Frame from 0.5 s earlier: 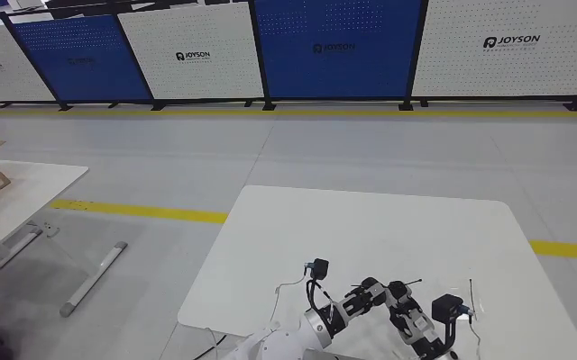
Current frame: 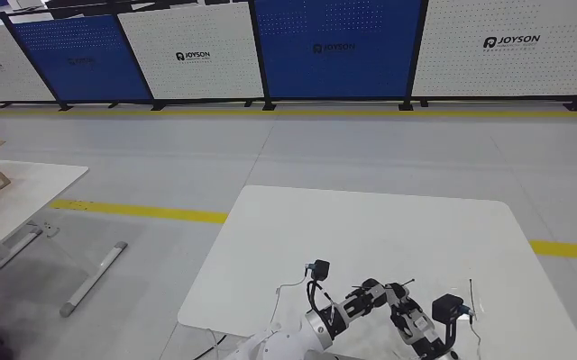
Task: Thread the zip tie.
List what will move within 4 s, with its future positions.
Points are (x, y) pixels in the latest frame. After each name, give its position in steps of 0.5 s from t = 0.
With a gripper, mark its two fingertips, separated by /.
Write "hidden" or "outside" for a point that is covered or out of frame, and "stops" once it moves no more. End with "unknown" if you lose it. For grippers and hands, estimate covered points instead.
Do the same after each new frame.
black zip tie: (383, 286) (389, 287) (395, 289) (394, 290) (391, 291) (389, 292) (388, 292) (397, 287) (406, 282)
robot's left gripper: (385, 284)/(385, 284) (391, 286)/(391, 286) (388, 287)/(388, 287) (383, 289)/(396, 286) (391, 288)/(391, 287) (395, 289)/(395, 289) (395, 289)/(395, 289) (385, 280)/(385, 280) (350, 266)/(356, 263)

